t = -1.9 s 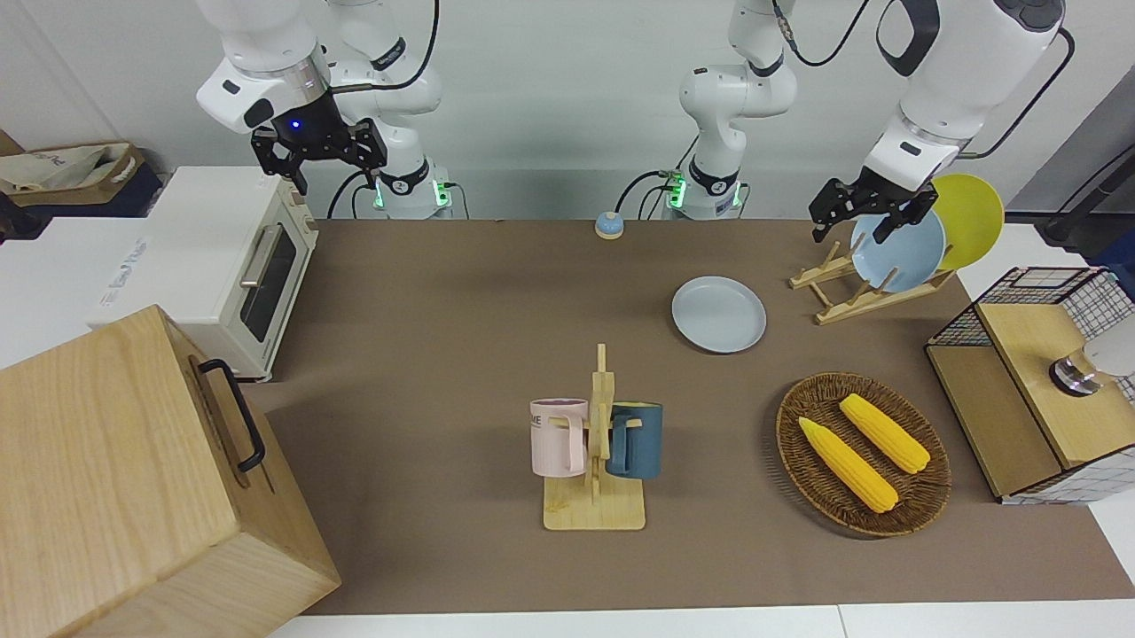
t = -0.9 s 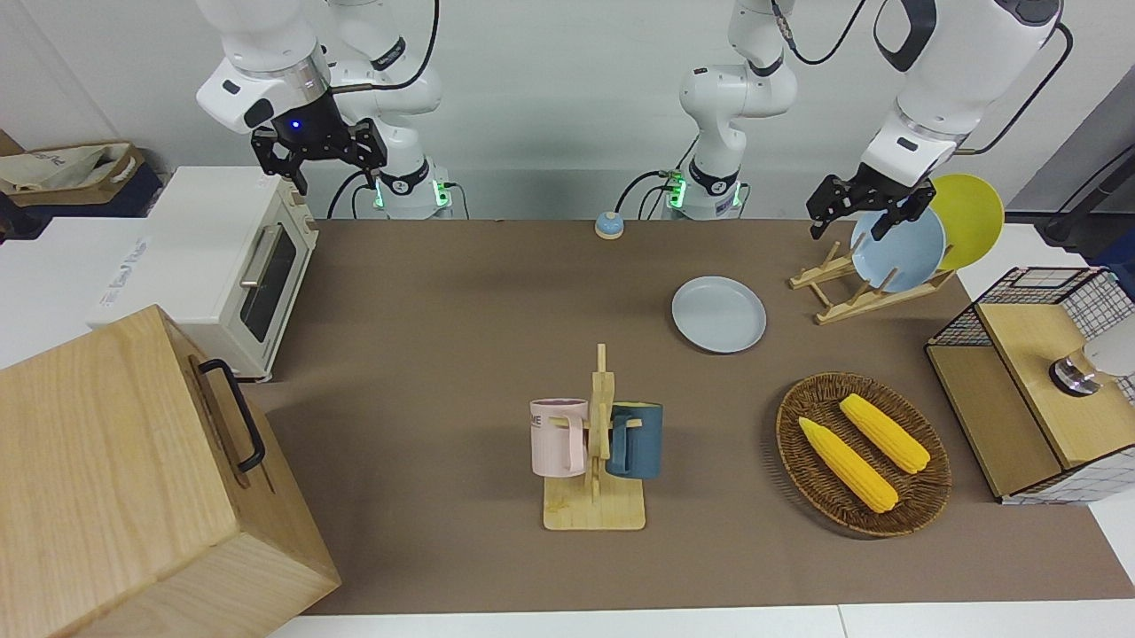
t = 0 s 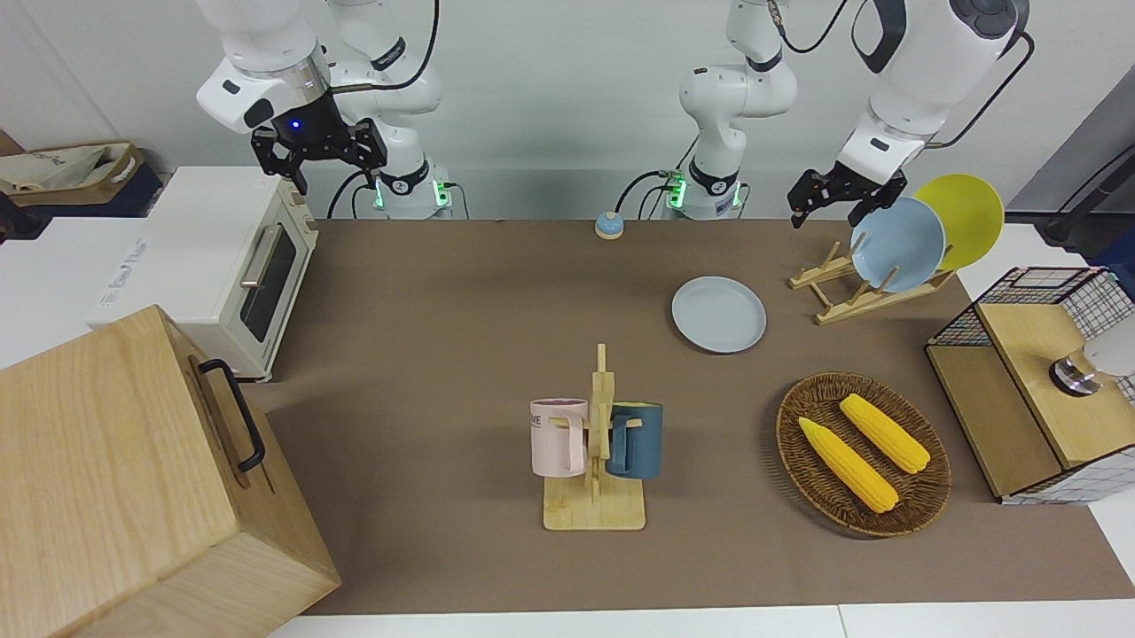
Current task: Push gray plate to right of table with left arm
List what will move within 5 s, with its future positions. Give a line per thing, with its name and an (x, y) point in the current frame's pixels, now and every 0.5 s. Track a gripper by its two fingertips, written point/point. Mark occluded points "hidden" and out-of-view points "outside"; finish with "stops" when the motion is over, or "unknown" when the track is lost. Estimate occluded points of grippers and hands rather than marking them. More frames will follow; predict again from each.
robot's left gripper: (795, 225)/(848, 223) (784, 239)/(834, 237) (773, 253)/(822, 250) (766, 266)/(813, 263) (759, 279)/(804, 276) (751, 286)/(794, 283) (742, 299)/(783, 296) (734, 305)/(775, 303) (733, 307)/(773, 305) (749, 310)/(756, 310) (752, 310)/(753, 310)

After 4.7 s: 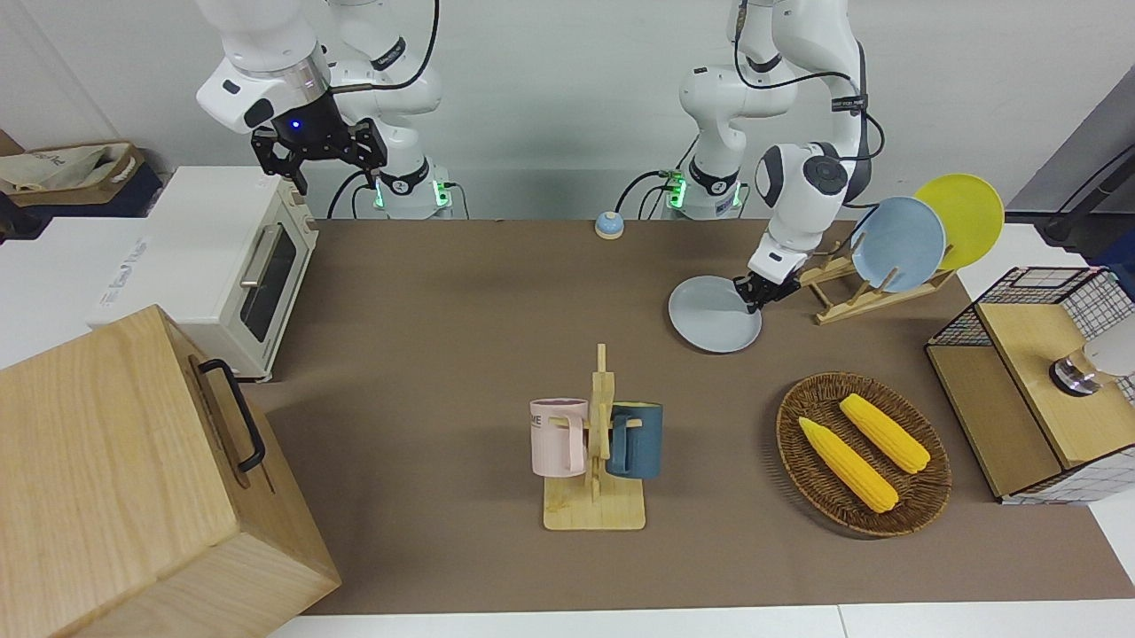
gray plate: (715, 314) (700, 313) (685, 312) (663, 313) (633, 316) (608, 317) (577, 315) (542, 313) (510, 311) (482, 310) (470, 308)
robot's left gripper: (752, 310)/(754, 310) (752, 310)/(752, 310) (728, 310)/(728, 310) (706, 312)/(706, 312) (673, 315)/(673, 315) (647, 314)/(647, 314) (617, 312)/(618, 312) (583, 310)/(584, 309) (549, 308)/(550, 307) (526, 305)/(527, 305) (511, 303)/(512, 303)

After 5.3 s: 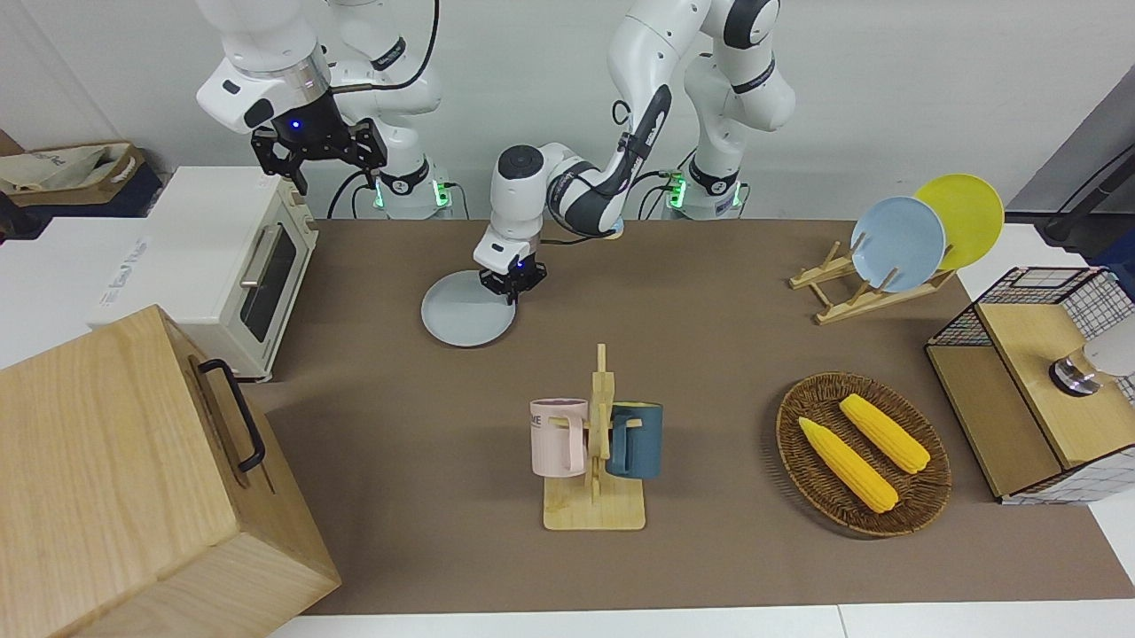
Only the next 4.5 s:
robot's left gripper: (510, 304)/(512, 303) (491, 306)/(522, 301) (491, 306)/(532, 299) (511, 307)/(554, 300) (552, 300)/(597, 293) (621, 275)/(670, 272) (677, 257)/(728, 256) (747, 234)/(798, 235) (775, 220)/(829, 220) (784, 219)/(838, 218)

